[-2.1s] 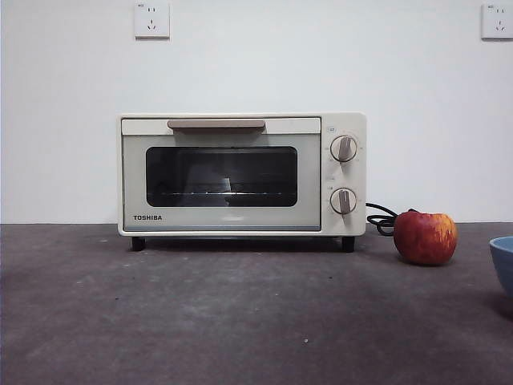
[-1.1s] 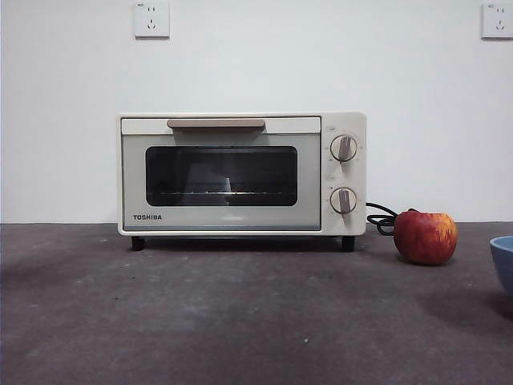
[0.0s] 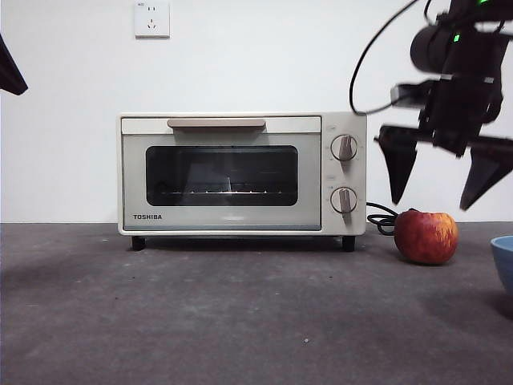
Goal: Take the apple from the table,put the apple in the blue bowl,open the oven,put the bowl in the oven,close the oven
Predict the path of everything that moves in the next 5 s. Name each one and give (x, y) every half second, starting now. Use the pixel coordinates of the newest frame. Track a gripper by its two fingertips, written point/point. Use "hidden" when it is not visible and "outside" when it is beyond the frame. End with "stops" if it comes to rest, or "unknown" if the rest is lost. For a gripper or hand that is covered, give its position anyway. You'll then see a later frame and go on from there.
red apple: (426, 238) (426, 237) (445, 169) (507, 56) hidden hidden hidden hidden hidden hidden hidden
left gripper: (19, 94)/(26, 88) (19, 99)/(27, 94) (16, 102)/(24, 97) (16, 102)/(24, 97) (16, 102)/(24, 97) (17, 102)/(25, 97) (38, 95)/(45, 89) (97, 80)/(102, 75) (169, 89)/(173, 85) (194, 118)/(198, 114) (192, 145)/(197, 141)
right gripper: (395, 204)/(463, 209) (398, 236)/(457, 240) (419, 168)/(478, 171) (497, 52)/(511, 57) outside outside outside outside outside outside outside

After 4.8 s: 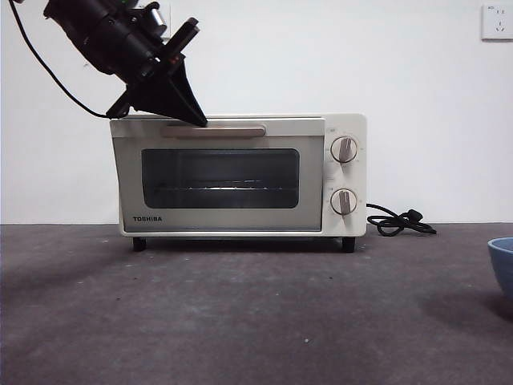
red apple: hidden hidden hidden hidden hidden hidden hidden hidden (299, 145) (266, 144) (273, 158)
blue bowl: (507, 265) (507, 265) (507, 265) (507, 265) (507, 265) (507, 265) (479, 251) (383, 199) (296, 158) (259, 153) (266, 167)
oven door with glass window: (219, 175) (211, 191) (206, 208) (202, 242) stops
left gripper: (202, 127)/(207, 123) (176, 176)/(182, 171) (177, 200)/(184, 195) (187, 207)/(194, 201) (158, 123)/(166, 115) (126, 65)/(134, 57) (117, 59)/(127, 50) (103, 51)/(113, 42) (92, 43)/(102, 34) (88, 36)/(99, 27) (83, 35)/(93, 27)
right gripper: outside outside outside outside outside outside outside outside (341, 159)/(345, 161) (296, 156)/(300, 158) (302, 167)/(306, 168)

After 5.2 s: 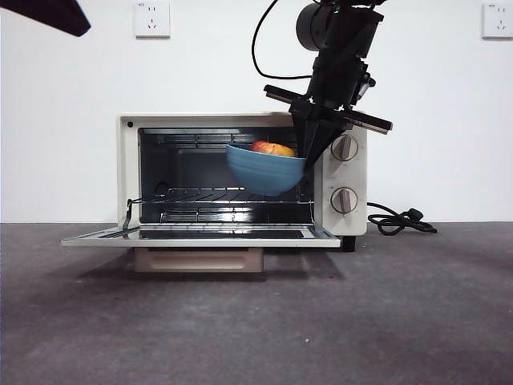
red apple: (272, 161) (264, 167) (263, 167) (266, 167) (269, 167) (269, 167) (269, 167) (269, 167) (269, 167) (269, 167) (271, 157)
oven door with glass window: (202, 242) (202, 242) (202, 242) (202, 242) (202, 242) (202, 242) (202, 242) (202, 242) (202, 242) (202, 241) (213, 196)
left gripper: (79, 36)/(90, 27) (72, 32)/(83, 22) (65, 35)/(77, 26) (56, 44)/(67, 36) (47, 57)/(58, 50) (23, 114)/(31, 107) (27, 188)/(34, 183) (43, 247)/(49, 241) (63, 255)/(69, 249) (66, 260)/(71, 254) (108, 198)/(112, 194)
right gripper: (301, 170)/(305, 172) (290, 166)/(313, 175) (296, 165)/(321, 175) (303, 137)/(328, 146) (311, 94)/(336, 102) (354, 10)/(371, 14) outside outside outside outside outside

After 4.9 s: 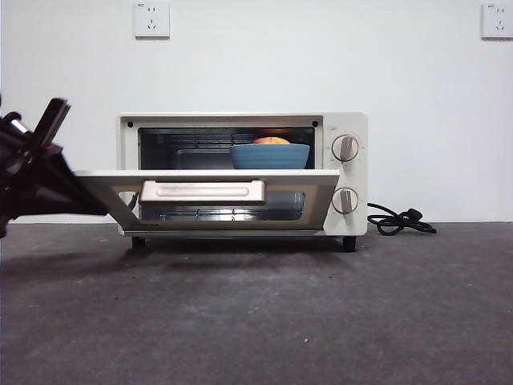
oven door with glass window: (211, 201) (220, 179) (222, 174) stops
left gripper: (104, 215)/(108, 211) (125, 134)/(128, 130) (82, 76)/(87, 71) outside outside outside outside outside outside outside outside

